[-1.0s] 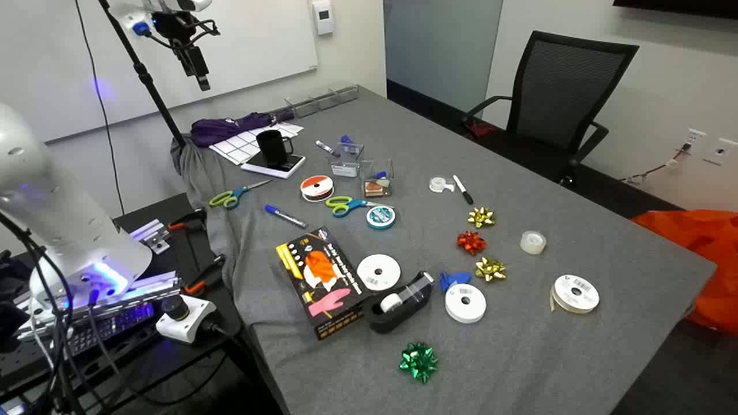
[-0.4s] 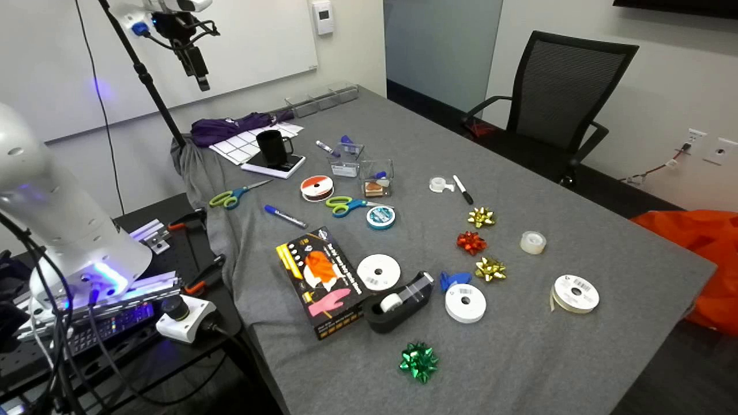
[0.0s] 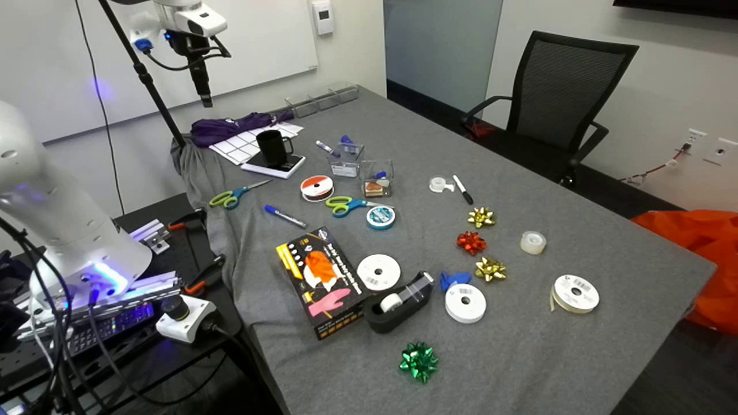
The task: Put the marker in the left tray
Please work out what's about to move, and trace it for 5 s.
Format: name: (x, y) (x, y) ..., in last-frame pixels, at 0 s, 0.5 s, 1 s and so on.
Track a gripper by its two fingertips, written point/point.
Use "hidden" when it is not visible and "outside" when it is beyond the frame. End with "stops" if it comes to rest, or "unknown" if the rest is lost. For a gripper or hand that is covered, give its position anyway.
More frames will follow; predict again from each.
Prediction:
gripper: (210, 104)/(206, 87) (230, 129)/(237, 110) (257, 160)/(270, 139) (269, 169)/(282, 149) (267, 178)/(281, 158) (267, 195)/(282, 176) (270, 211)/(285, 192) (270, 220)/(284, 202) (272, 224)/(283, 210) (278, 219)/(281, 216) (274, 215)/(276, 211)

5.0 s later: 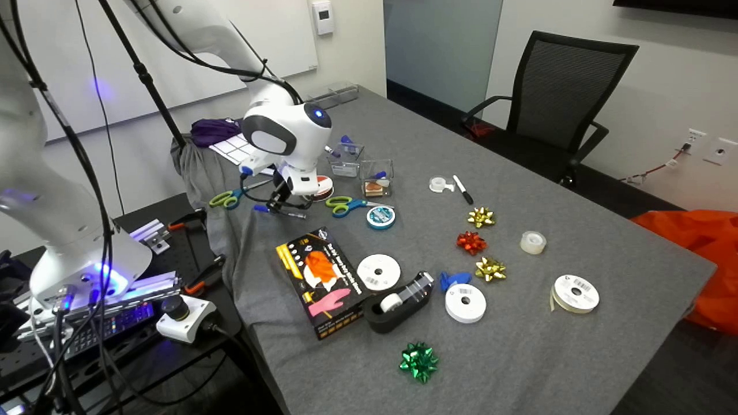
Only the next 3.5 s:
blue-capped marker: (280, 212) (275, 187) (297, 167) (326, 148) (340, 146) (347, 152) stops
gripper: (274, 215)/(276, 211) (267, 191)/(270, 187) (287, 158)/(290, 154) (322, 140)/(326, 137) (345, 154)/(349, 151) (350, 154)/(354, 152) (343, 154)/(351, 149) (336, 147)/(354, 135)

